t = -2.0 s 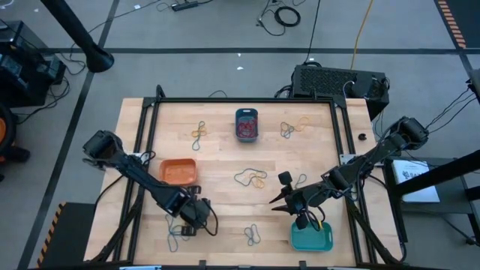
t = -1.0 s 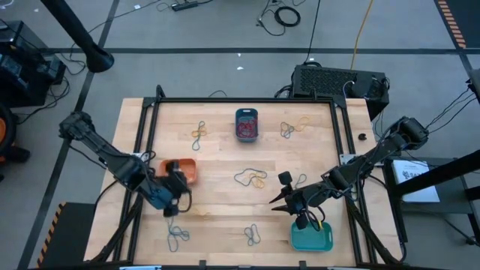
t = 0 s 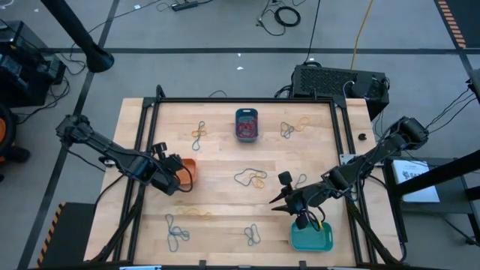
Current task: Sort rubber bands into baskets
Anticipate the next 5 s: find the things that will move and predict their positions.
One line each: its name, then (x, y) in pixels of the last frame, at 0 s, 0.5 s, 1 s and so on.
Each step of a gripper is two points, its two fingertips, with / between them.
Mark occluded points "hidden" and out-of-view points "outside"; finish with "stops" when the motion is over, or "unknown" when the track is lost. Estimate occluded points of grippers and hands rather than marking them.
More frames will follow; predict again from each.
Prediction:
yellow rubber band: (199, 133) (199, 133) (199, 133) (199, 133) (199, 133) (199, 133) (199, 133) (199, 132) (198, 128) (189, 128) (180, 149)
robot's left gripper: (177, 164)/(177, 164) (175, 163)/(176, 166) (186, 155)/(187, 159) (194, 129)/(196, 131) (196, 130)/(198, 132) (196, 130)/(198, 132) (194, 131)/(196, 133) (195, 132)/(195, 133) (199, 125)/(199, 125) (190, 118)/(190, 118) (172, 150)/(172, 150)

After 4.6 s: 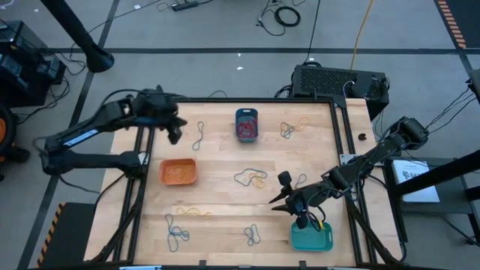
yellow rubber band: (187, 128) (178, 154) (180, 166) (180, 171) (180, 171) (179, 172) hidden hidden hidden hidden hidden
yellow rubber band: hidden hidden hidden hidden hidden (298, 199) hidden hidden hidden hidden (255, 206)
robot's left gripper: (186, 123)/(186, 123) (172, 154)/(172, 154) (171, 165)/(171, 165) (171, 163)/(173, 167) (193, 164)/(195, 168) (219, 169)/(218, 174) (226, 178)/(226, 184) (231, 172)/(231, 178) (230, 173)/(230, 178) (238, 183)/(237, 188) (248, 197)/(246, 203)
robot's right gripper: (272, 208)/(270, 203) (272, 208)/(270, 203) (272, 208)/(270, 203) (272, 208)/(270, 203) (270, 203)/(269, 198) (287, 186)/(288, 182) (290, 190)/(293, 187) (289, 195)/(293, 193) (289, 194)/(289, 193) (265, 196)/(265, 196) (256, 204)/(256, 204)

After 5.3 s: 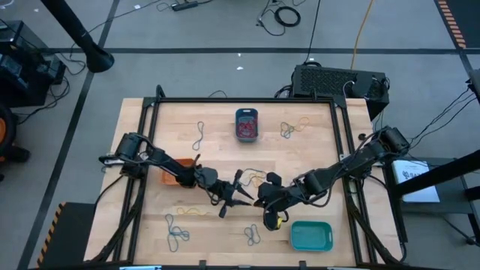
yellow rubber band: (253, 206) (253, 205) (245, 197) (210, 180) (186, 171) (183, 172) stops
robot's left gripper: (253, 200)/(251, 205) (252, 202)/(252, 202) (248, 195)/(248, 195) (206, 170)/(206, 170) (182, 164)/(182, 164) (180, 165)/(180, 165) (179, 166)/(179, 166) (175, 163)/(177, 169) (176, 162)/(177, 168) (206, 164)/(207, 171) (248, 174)/(247, 181)
robot's right gripper: (255, 204)/(255, 204) (255, 204)/(255, 204) (260, 201)/(261, 196) (263, 205)/(263, 197) (262, 201)/(263, 194) (262, 202)/(263, 194) (262, 202)/(263, 194) (262, 202)/(263, 194) (262, 202)/(263, 194) (266, 192)/(267, 185) (268, 193)/(270, 185)

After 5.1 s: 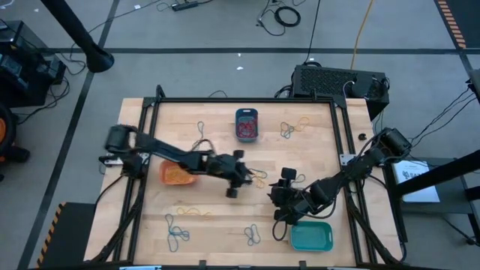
yellow rubber band: (257, 181) (257, 181) (257, 181) (255, 181) hidden hidden hidden (178, 172) (177, 172) (177, 172) hidden
robot's left gripper: (253, 174)/(252, 181) (259, 177)/(258, 183) (258, 181)/(256, 187) (256, 185)/(256, 186) (250, 178)/(250, 179) (216, 166)/(216, 166) (181, 161)/(181, 162) (171, 162)/(171, 162) (173, 161)/(173, 161) (173, 163)/(174, 168) (174, 168)/(175, 174)

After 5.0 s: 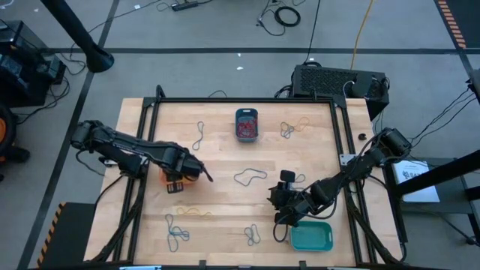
yellow rubber band: (194, 213) (194, 213) (194, 213) hidden hidden hidden hidden (181, 180) (180, 174) stops
robot's left gripper: (174, 168)/(175, 174) (177, 165)/(178, 171) (202, 202)/(201, 209) (199, 212)/(197, 218) (201, 210)/(200, 216) (199, 213)/(198, 218) (200, 198)/(200, 198) (182, 169)/(182, 169) (173, 166)/(173, 166) (170, 165)/(170, 166) (172, 165)/(172, 169)

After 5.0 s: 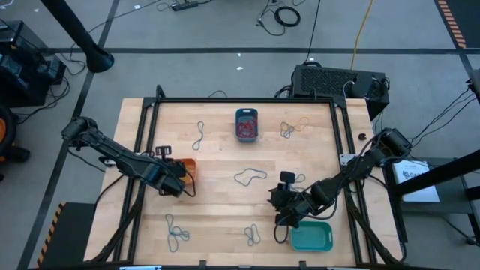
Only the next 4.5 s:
yellow rubber band: (300, 124) (300, 124) hidden hidden hidden hidden (297, 123) (287, 133) (268, 176) (254, 202)
robot's left gripper: (172, 165)/(172, 169) (201, 174)/(201, 179) (221, 192)/(219, 198) (219, 192)/(218, 198) (220, 194)/(219, 199) (220, 194)/(219, 200) (221, 195)/(220, 200) (229, 195)/(228, 201) (242, 188)/(241, 194) (246, 200)/(244, 205)
robot's right gripper: (268, 199)/(269, 191) (284, 160)/(287, 153) (295, 128)/(300, 124) (294, 124)/(300, 123) (293, 125)/(299, 124) (296, 126)/(296, 126) (294, 112)/(294, 112) (285, 131)/(285, 131) (266, 174)/(266, 174) (254, 200)/(254, 200)

